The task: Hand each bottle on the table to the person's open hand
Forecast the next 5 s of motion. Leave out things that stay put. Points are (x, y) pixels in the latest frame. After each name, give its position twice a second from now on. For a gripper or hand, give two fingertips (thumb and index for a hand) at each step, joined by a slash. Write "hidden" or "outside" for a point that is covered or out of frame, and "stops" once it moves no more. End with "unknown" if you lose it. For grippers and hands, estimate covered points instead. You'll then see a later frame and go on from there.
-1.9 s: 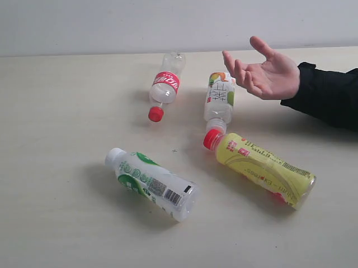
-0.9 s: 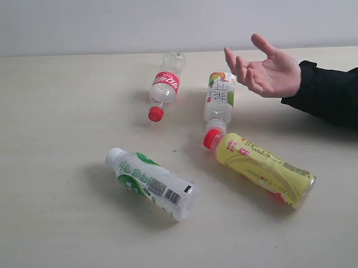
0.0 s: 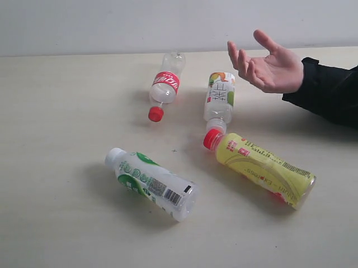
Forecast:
white bottle with green label: (153, 184) (153, 184) (153, 184) (153, 184) (154, 182) (155, 181) (156, 179) (158, 164) (162, 142) (177, 116) (240, 80)
robot's right gripper: (333, 100)/(333, 100) (220, 173)/(228, 157) (152, 152)/(172, 127) (132, 168)/(155, 134) (141, 185)/(164, 151) (139, 192)/(162, 159) (138, 194)/(160, 162) (144, 202)/(162, 176) (131, 181)/(153, 157) (154, 136)/(184, 111) (210, 65)/(249, 48)

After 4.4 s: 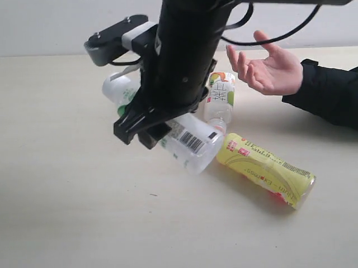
white bottle with green label: (165, 123) (227, 87) (290, 50) (321, 47) (298, 71) (295, 77) (286, 80) hidden hidden hidden hidden
person's hand: (257, 32)/(229, 46) (258, 33)/(229, 48) (259, 35)/(229, 51) (263, 34)/(232, 51) (271, 27)/(238, 43) (278, 24)/(240, 42) (277, 29)/(237, 47) outside outside outside outside
robot's right gripper: (141, 145)/(170, 121) (198, 79)/(236, 60) (253, 43)/(295, 36) (287, 57)/(325, 52) (262, 79)/(295, 75) (265, 78)/(297, 75) (255, 86)/(284, 84) (250, 85)/(287, 83) (249, 80)/(291, 77) (329, 2)/(331, 2) outside

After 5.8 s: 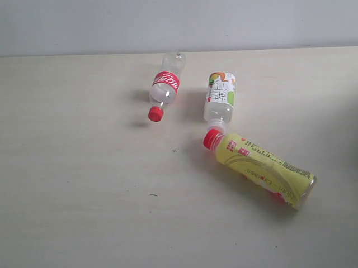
yellow bottle with red cap: (261, 167) (261, 167) (261, 167) (261, 167) (261, 167) (261, 167) (261, 167) (261, 167) (261, 167) (262, 167) (276, 172)
person's hand: outside (296, 0)/(239, 24) (274, 14)/(222, 45) (256, 26)/(212, 58) (253, 28)/(213, 58) (255, 26)/(216, 53) (257, 22)/(219, 46) (257, 22)/(221, 42) (256, 23)/(221, 43) stops
robot's right gripper: outside outside outside outside outside (337, 90)/(354, 83) (286, 133)/(309, 111) (257, 161)/(272, 130) (249, 176)/(262, 145) (249, 182)/(262, 154) (258, 192)/(270, 167)

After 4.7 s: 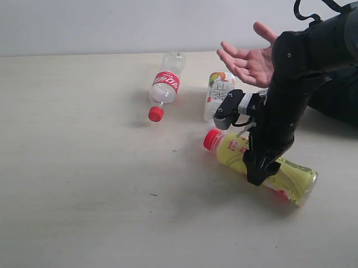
yellow bottle with red cap: (262, 166) (285, 176) (299, 136) (304, 73) (279, 60) (270, 74) (268, 77) (266, 77) (292, 60) (333, 35) hidden
person's hand: (256, 23)/(222, 43) (255, 25)/(222, 44) (254, 27)/(221, 47) (254, 29)/(222, 49) (256, 31)/(223, 49) (262, 33)/(224, 49) (265, 35)/(227, 47) (266, 36)/(228, 48) (294, 22)/(260, 29) (336, 0)/(307, 1) outside
robot's right gripper: (250, 181)/(262, 156) (262, 193)/(278, 170) (263, 152)/(291, 133) (281, 66)/(324, 54) (248, 63)/(284, 57) (244, 77)/(276, 74) (243, 77)/(274, 74) (245, 73)/(281, 68) (285, 2)/(287, 2) outside outside

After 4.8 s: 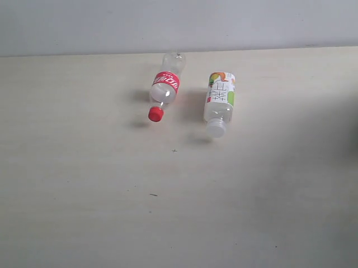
person's hand: outside outside outside outside (255, 25)/(216, 46) (253, 28)/(214, 53) (255, 26)/(214, 52) (259, 22)/(217, 43) stops
robot's right gripper: outside outside outside outside outside outside outside (260, 106)/(264, 107) (196, 105)/(240, 110) (196, 92)/(238, 100) (199, 98)/(240, 106)

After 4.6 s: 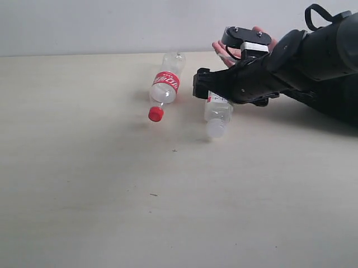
clear bottle with fruit label: (220, 102) (220, 102) (220, 102) (220, 102) (220, 102) (221, 105) (242, 114) (262, 145) (287, 149) (278, 119) (268, 90)
robot's right gripper: (196, 90)/(238, 98) (200, 99)/(241, 106) (204, 97)/(245, 104) (202, 100)/(241, 106) (207, 102)/(233, 107) (206, 107)/(233, 112) (225, 113)/(254, 119) (241, 143)/(274, 147) (264, 151)/(299, 153) (269, 55)/(310, 56) (253, 44)/(288, 44)

